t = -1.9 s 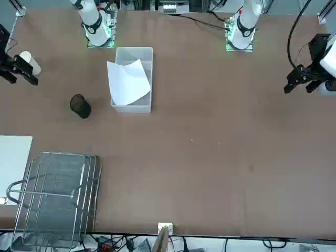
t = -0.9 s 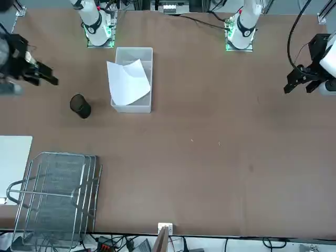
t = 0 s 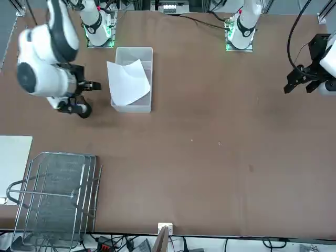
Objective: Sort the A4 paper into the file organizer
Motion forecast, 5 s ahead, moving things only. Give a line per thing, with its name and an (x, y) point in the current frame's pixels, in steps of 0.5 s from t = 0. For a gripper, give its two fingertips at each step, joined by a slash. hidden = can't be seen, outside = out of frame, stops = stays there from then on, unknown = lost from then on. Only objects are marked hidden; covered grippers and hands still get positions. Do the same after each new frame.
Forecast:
white A4 paper sheet: (128, 82) (128, 82) (128, 82) (128, 82) (128, 82) (127, 82) (112, 87) (78, 94) (52, 107) (32, 122) (16, 137)
left gripper: (101, 87)/(97, 86) (109, 82)/(106, 83) (117, 80)/(114, 82) (118, 78)/(116, 80) (118, 78)/(116, 79) (116, 77)/(115, 78) (99, 77)/(98, 78) (62, 82)/(61, 83) outside outside outside

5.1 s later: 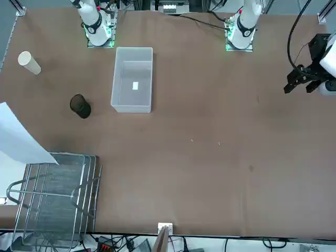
white A4 paper sheet: (16, 140) (16, 144) (22, 150) (25, 159) (30, 166) (40, 169) (49, 172) (50, 177) (52, 183) (51, 190) (50, 196)
left gripper: outside outside (2, 136)/(1, 138) (6, 144)/(4, 146) (12, 155)/(10, 157) (22, 162)/(21, 164) (33, 162)/(32, 163) (42, 160)/(40, 161) (50, 157)/(48, 159) (52, 162)/(51, 164) (53, 167)/(51, 169)

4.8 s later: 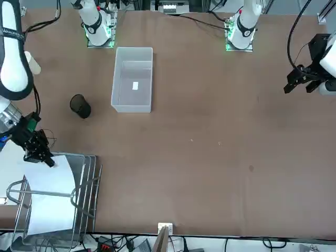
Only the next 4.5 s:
white A4 paper sheet: (51, 193) (49, 200) (49, 203) (50, 204) (52, 201) stops
left gripper: (54, 164)/(52, 166) (53, 170)/(51, 171) (55, 173)/(53, 174) (55, 174)/(56, 168) (54, 173)/(59, 153) (54, 152)/(52, 138) (47, 127)/(40, 124) (40, 107)/(21, 106) (43, 97)/(22, 96) (45, 86)/(23, 85)

